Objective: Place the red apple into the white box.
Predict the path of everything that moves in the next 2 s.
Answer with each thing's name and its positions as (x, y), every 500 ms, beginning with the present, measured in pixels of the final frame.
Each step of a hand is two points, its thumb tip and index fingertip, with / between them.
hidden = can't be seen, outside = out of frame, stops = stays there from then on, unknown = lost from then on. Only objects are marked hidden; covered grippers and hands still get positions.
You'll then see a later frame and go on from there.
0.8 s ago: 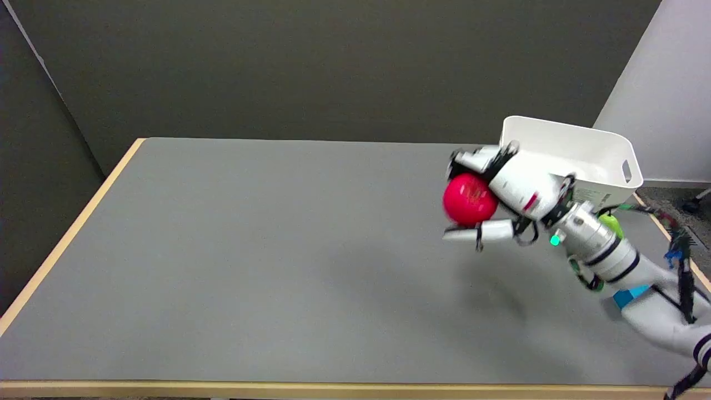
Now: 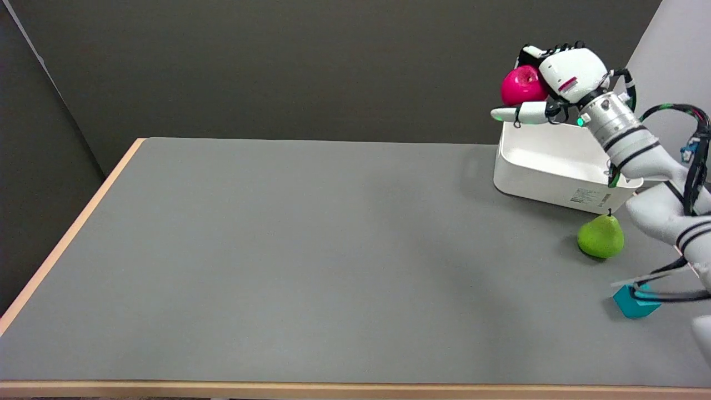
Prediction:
red apple: (524, 88) (557, 102) (571, 122) (575, 128) (567, 151)
white robot hand: (493, 114)/(518, 68) (529, 123)/(557, 86) (546, 139)/(565, 99) (552, 140)/(569, 100) (547, 132)/(574, 90)

